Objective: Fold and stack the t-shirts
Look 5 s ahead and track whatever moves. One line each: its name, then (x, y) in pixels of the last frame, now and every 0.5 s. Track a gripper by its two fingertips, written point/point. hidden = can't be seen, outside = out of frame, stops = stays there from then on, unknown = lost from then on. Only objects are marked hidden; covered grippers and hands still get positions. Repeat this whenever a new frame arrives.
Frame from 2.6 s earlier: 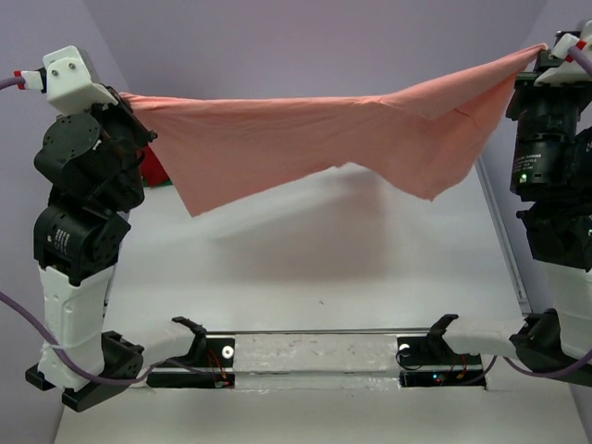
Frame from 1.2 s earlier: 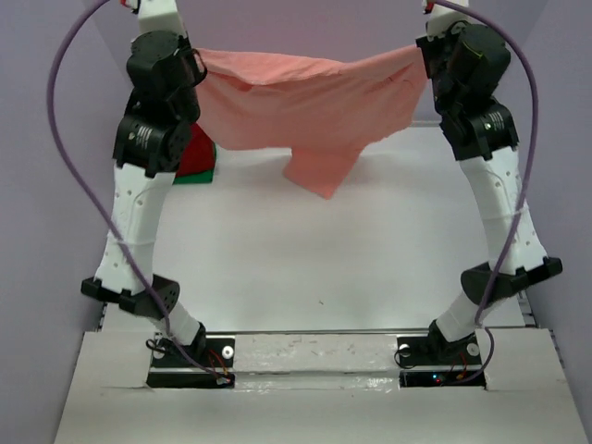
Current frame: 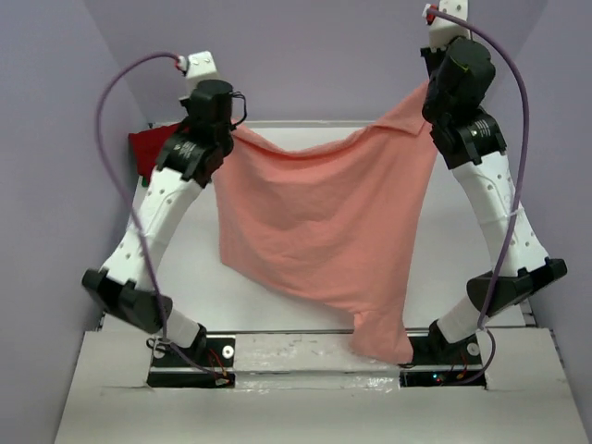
pink t-shirt: (328, 222) (339, 204) stops
robot's left gripper: (210, 114)/(210, 114) (233, 158)/(233, 158) (233, 150)/(233, 150) (246, 158)/(246, 158) (237, 168)/(238, 168) (224, 179)/(250, 174) (226, 177)/(253, 172) (224, 161)/(252, 155) (231, 164)/(260, 159) (254, 162)/(260, 161) (255, 165)/(255, 165)
robot's right gripper: (459, 50)/(459, 50) (430, 112)/(430, 112) (423, 123)/(423, 123) (420, 129)/(420, 129) (413, 139)/(413, 139) (415, 142)/(415, 142) (418, 156)/(418, 156) (408, 176)/(437, 176) (409, 167)/(409, 167) (406, 181)/(406, 181) (398, 157)/(398, 157)

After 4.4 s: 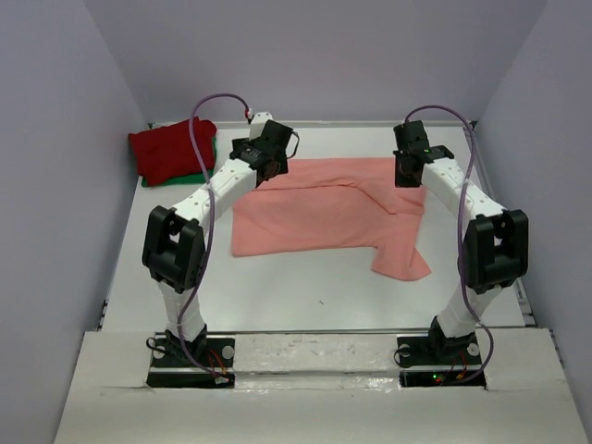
pink t-shirt: (336, 207) (336, 207) (336, 207) (336, 207) (333, 205) (321, 201) stops
robot's left gripper: (244, 169)/(271, 166) (255, 166)/(255, 166) (259, 170)/(259, 170) (260, 174)/(260, 174) (253, 167)/(253, 167) (237, 161)/(237, 161) (232, 163)/(240, 160) (236, 125)/(267, 118) (216, 195)/(247, 186) stops
robot's right gripper: (408, 184)/(408, 184) (398, 159)/(398, 159) (399, 157)/(399, 157) (406, 147)/(406, 147) (407, 146)/(407, 146) (407, 164)/(407, 164) (414, 190)/(421, 191) (396, 241)/(419, 247) (394, 252)/(412, 263) (405, 253)/(416, 260) (399, 264)/(410, 272)

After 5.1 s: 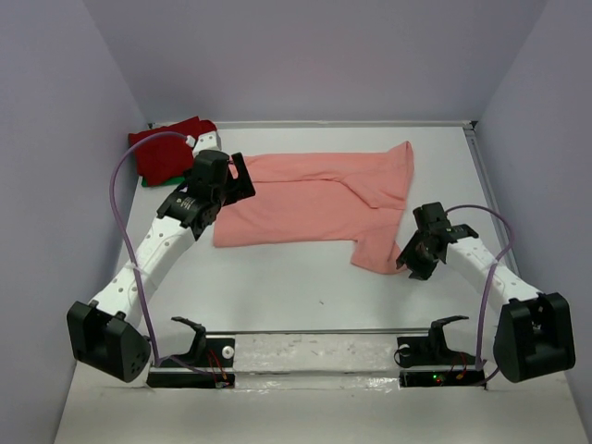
robot's left gripper: (217, 192)/(248, 183) (218, 190)/(250, 182) (218, 189)/(250, 181) (218, 187)/(250, 179) (220, 186)/(251, 178) (218, 194)/(249, 186) (223, 223)/(253, 213) (222, 244)/(250, 231) (214, 246)/(234, 234) (205, 246)/(221, 236) (210, 245)/(220, 238)
robot's right gripper: (399, 267)/(410, 275) (405, 259)/(416, 265) (401, 258)/(410, 264) (401, 265)/(410, 271) (406, 264)/(406, 264) (409, 261)/(409, 261) (412, 255)/(412, 255) (414, 251)/(414, 251) stops

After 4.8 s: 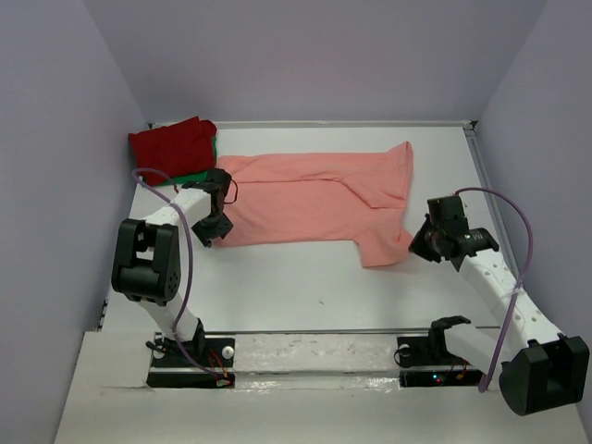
pink t-shirt: (320, 201) (321, 201) (322, 204) (325, 210) (325, 213) (324, 212) (323, 207) stops
robot's left gripper: (209, 245)/(221, 237) (212, 246)/(220, 241) (217, 246)/(217, 246) (213, 242)/(213, 242) (208, 246)/(208, 246) (204, 229)/(204, 229) (204, 209)/(204, 209) (204, 197)/(204, 197) (208, 187)/(208, 187) (219, 178)/(219, 178) (218, 185)/(218, 185)
robot's right gripper: (412, 249)/(412, 249) (412, 247)/(412, 247) (418, 250)/(418, 250) (432, 248)/(432, 248) (440, 251)/(440, 251) (441, 235)/(441, 235) (449, 219)/(449, 219) (450, 213)/(450, 213) (442, 205)/(442, 205) (438, 199)/(438, 199) (434, 193)/(434, 193)

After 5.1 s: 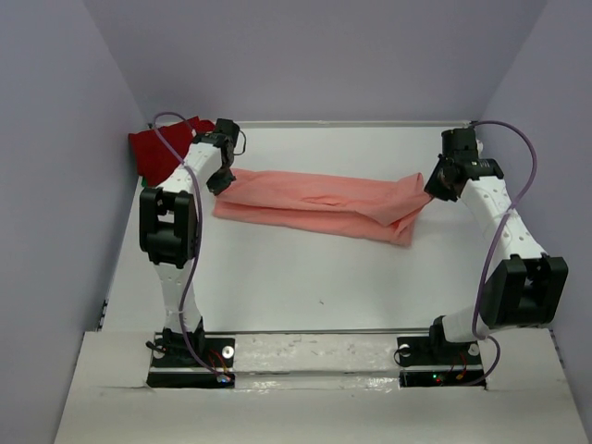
robot's left gripper: (216, 193)/(216, 193) (211, 203)/(211, 203) (216, 224)/(216, 224) (209, 207)/(209, 207) (211, 193)/(211, 193) (214, 195)/(214, 195) (203, 200)/(224, 192) (199, 188)/(224, 179) (214, 189)/(241, 181) (214, 190)/(241, 182) (219, 192)/(247, 185)
robot's right gripper: (434, 193)/(434, 193) (438, 202)/(438, 202) (437, 208)/(437, 208) (434, 193)/(434, 193) (431, 187)/(431, 187) (429, 186)/(429, 186) (426, 188)/(426, 188) (421, 187)/(421, 187) (412, 176)/(412, 176) (407, 177)/(407, 177) (396, 178)/(414, 181)

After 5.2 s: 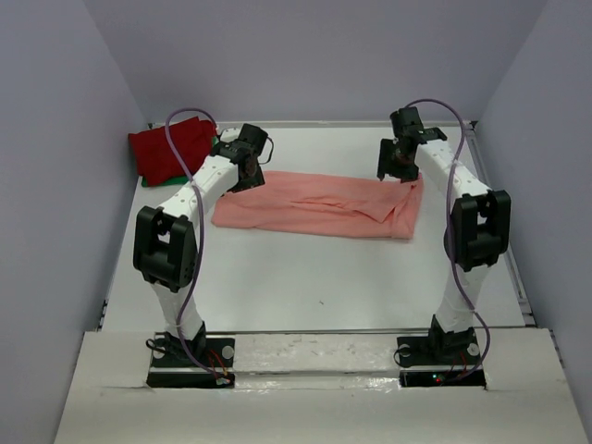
robot's left gripper: (222, 193)/(249, 186) (224, 194)/(251, 187) (224, 196)/(250, 190) (224, 196)/(250, 190) (224, 197)/(250, 191) (223, 198)/(250, 192) (224, 197)/(250, 191) (224, 197)/(250, 191) (227, 197)/(253, 192) (240, 209)/(264, 205) (238, 208)/(262, 200)
robot's right gripper: (383, 178)/(401, 180) (369, 218)/(386, 219) (375, 218)/(390, 220) (374, 213)/(383, 214) (372, 213)/(385, 215) (377, 218)/(377, 218) (374, 187)/(374, 187) (357, 185)/(364, 184) (369, 188)/(386, 188) (387, 211)/(400, 211) (393, 214)/(404, 214)

